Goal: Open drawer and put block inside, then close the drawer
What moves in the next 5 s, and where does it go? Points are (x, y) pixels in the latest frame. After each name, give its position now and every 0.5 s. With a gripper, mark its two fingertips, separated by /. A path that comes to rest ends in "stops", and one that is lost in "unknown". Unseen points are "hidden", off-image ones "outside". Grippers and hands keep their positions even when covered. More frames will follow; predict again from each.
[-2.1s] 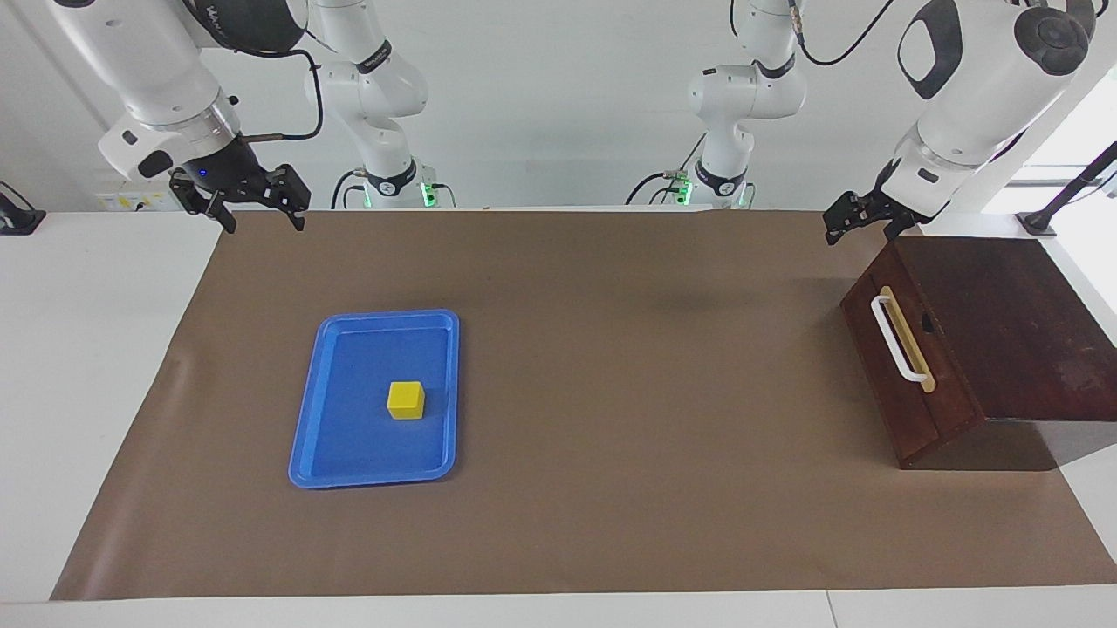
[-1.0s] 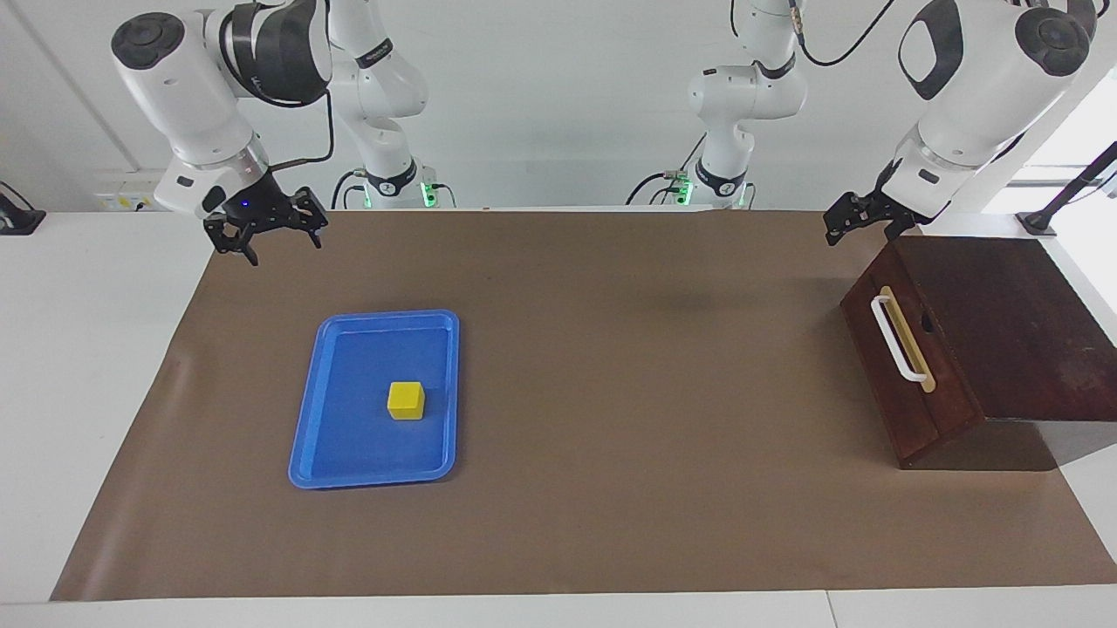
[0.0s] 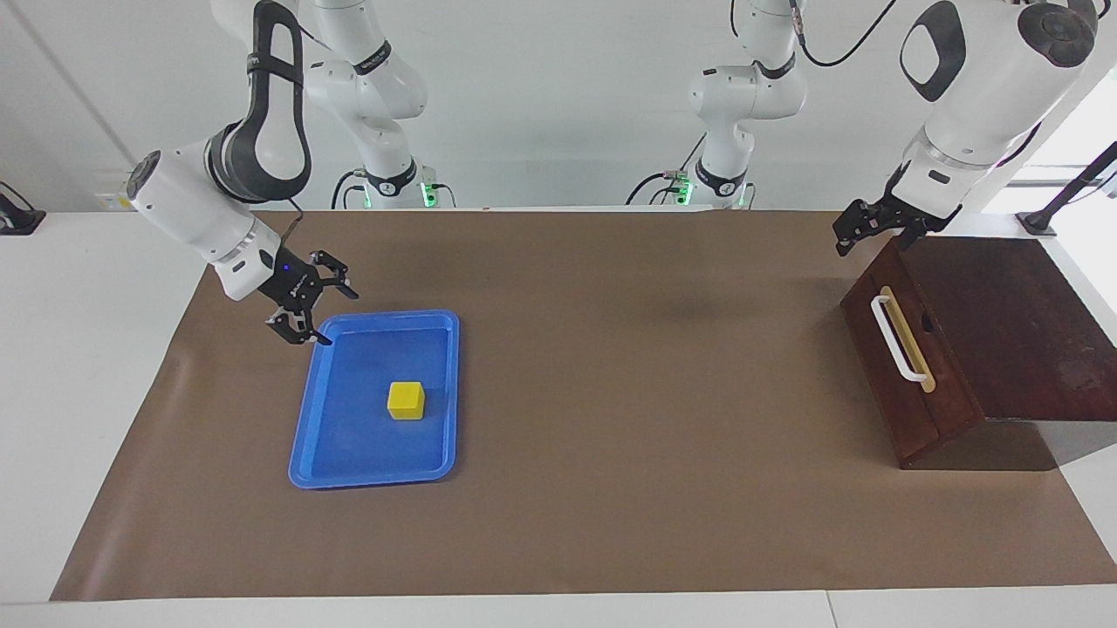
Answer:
yellow block: (405, 399) (405, 399) (405, 399) (405, 399) (405, 399) (405, 399) (408, 401) (417, 403) (443, 388) (484, 368) (554, 352)
wooden drawer with white handle: (965, 345) (965, 345) (965, 345) (965, 345) (965, 345) (952, 345) (907, 345) (885, 345) stops
robot's left gripper: (843, 251)/(899, 244) (856, 303)/(916, 293) (837, 346)/(893, 335) (842, 348)/(898, 337) (841, 355)/(897, 345) (833, 366)/(889, 357) (773, 368)/(828, 361) (759, 366)/(813, 360) (763, 340)/(817, 327) (758, 328)/(792, 297) (766, 342)/(759, 295)
robot's right gripper: (329, 342)/(354, 300) (351, 368)/(368, 324) (369, 416)/(379, 369) (391, 422)/(396, 377) (396, 422)/(398, 378) (397, 423)/(400, 379) (400, 420)/(402, 387) (411, 419)/(414, 394) (434, 397)/(436, 369) (477, 384)/(479, 355) (567, 361)/(566, 332)

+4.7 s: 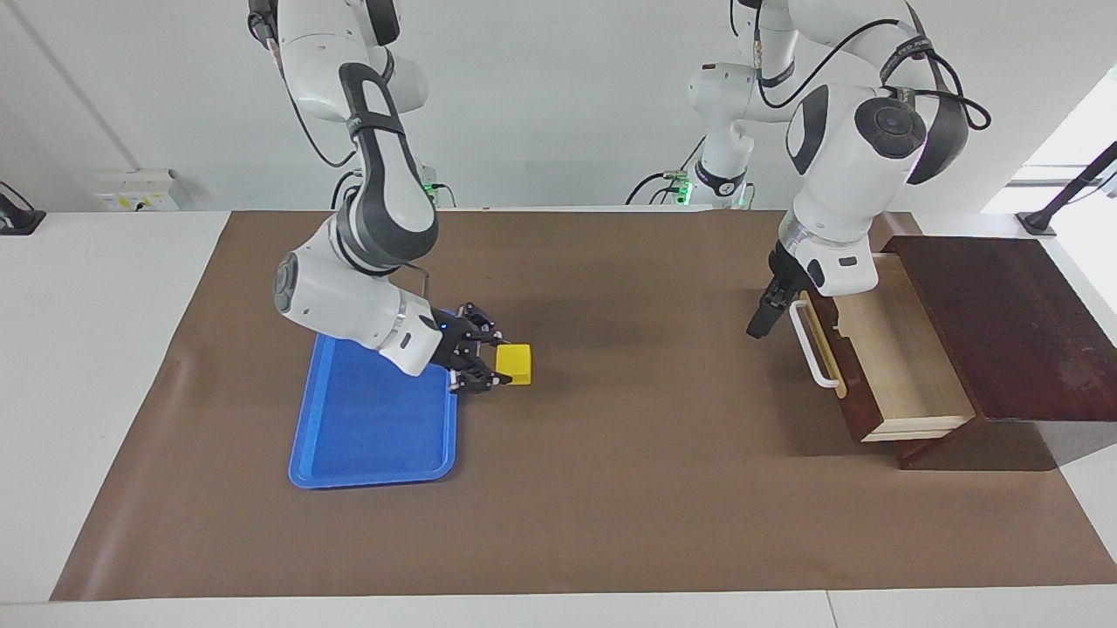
yellow block: (513, 365) (581, 343) (634, 326) (637, 324) (639, 323) (638, 326) (656, 331) (733, 318) (838, 306) (875, 320) (866, 331)
robot's left gripper: (755, 334)/(775, 295) (752, 341)/(737, 294) (680, 337)/(665, 292) (662, 341)/(645, 299) (648, 338)/(638, 308) (649, 338)/(638, 308) (664, 339)/(653, 315) (765, 320)/(752, 293) (905, 305)/(888, 278) (899, 330)/(884, 305) (896, 337)/(877, 300)
robot's right gripper: (510, 380)/(511, 350) (594, 352)/(592, 324) (633, 338)/(631, 312) (636, 337)/(633, 311) (636, 336)/(633, 310) (636, 336)/(633, 310) (617, 345)/(616, 298) (609, 342)/(609, 294) (517, 338)/(527, 284) (382, 308)/(416, 257) (295, 265)/(350, 229)

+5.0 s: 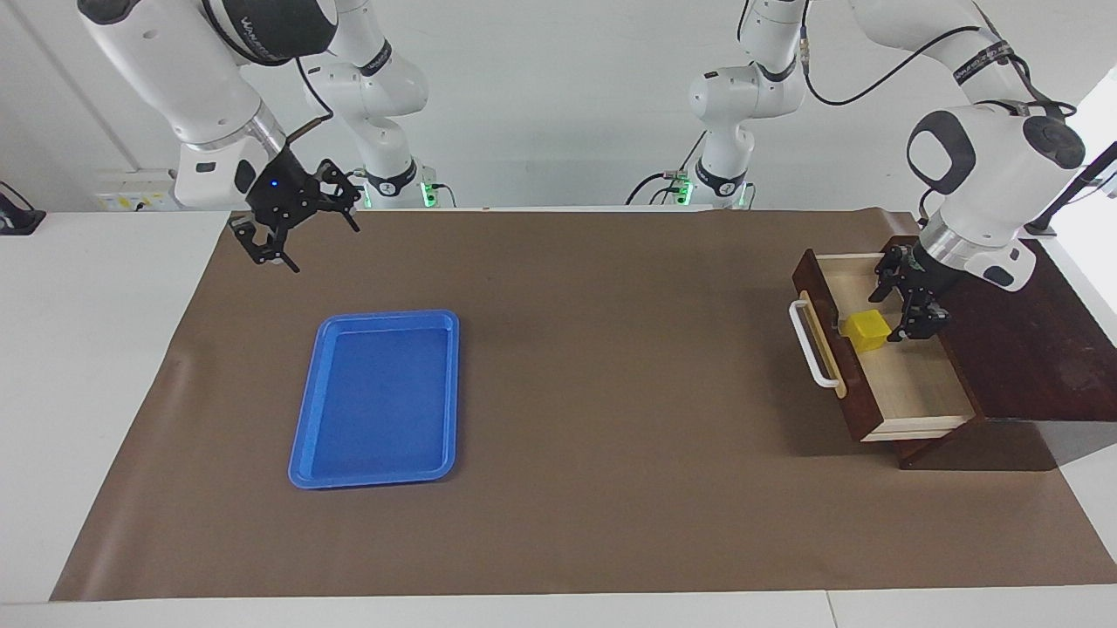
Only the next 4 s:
wooden drawer with white handle: (885, 345) (885, 345) (889, 345) (917, 345) (948, 345) (965, 345) stops
robot's left gripper: (894, 337)/(876, 302) (820, 336)/(806, 291) (827, 354)/(809, 310) (871, 353)/(850, 309) (927, 348)/(900, 307) (926, 315)/(913, 271) (855, 269)/(894, 243) (834, 252)/(885, 242) (834, 242)/(889, 239)
robot's right gripper: (298, 266)/(353, 230) (260, 243)/(324, 230) (252, 252)/(314, 250) stops

